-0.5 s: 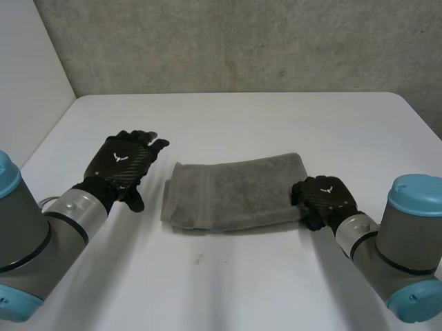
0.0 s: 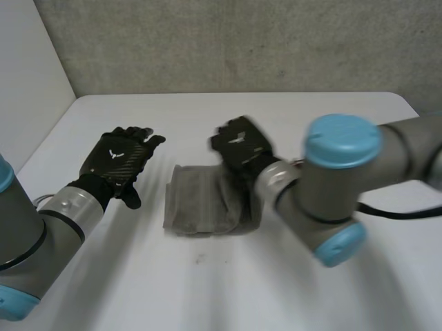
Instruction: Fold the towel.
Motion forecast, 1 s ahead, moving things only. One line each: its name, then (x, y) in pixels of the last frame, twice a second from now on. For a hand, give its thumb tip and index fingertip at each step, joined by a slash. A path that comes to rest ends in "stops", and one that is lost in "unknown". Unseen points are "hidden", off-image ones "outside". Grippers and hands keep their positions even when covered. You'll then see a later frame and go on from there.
left gloved robot hand: (135, 205)/(163, 139) (135, 183)/(158, 114) (196, 208)/(211, 146)
right gloved robot hand: (224, 168)/(212, 146) (182, 204)/(156, 164) (261, 192)/(247, 131)

